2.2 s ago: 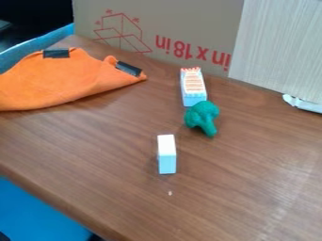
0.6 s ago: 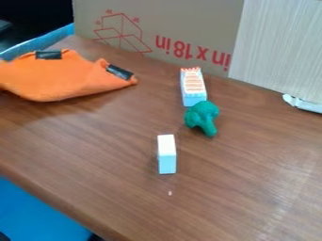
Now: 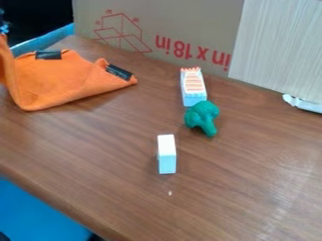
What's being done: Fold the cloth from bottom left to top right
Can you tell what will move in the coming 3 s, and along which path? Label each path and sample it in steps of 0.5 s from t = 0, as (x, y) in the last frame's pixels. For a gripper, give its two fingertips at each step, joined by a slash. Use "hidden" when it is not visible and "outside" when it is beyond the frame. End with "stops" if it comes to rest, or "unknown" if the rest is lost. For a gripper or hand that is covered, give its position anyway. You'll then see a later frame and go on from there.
orange cloth: (53, 79) (58, 74) (66, 73) (76, 72) (86, 68) (95, 67) (97, 67)
robot gripper: outside (9, 48)/(16, 43) (41, 46)/(47, 42) (70, 55)/(76, 51) (86, 51)/(92, 47) (99, 49)/(106, 44) (108, 51)/(114, 46)

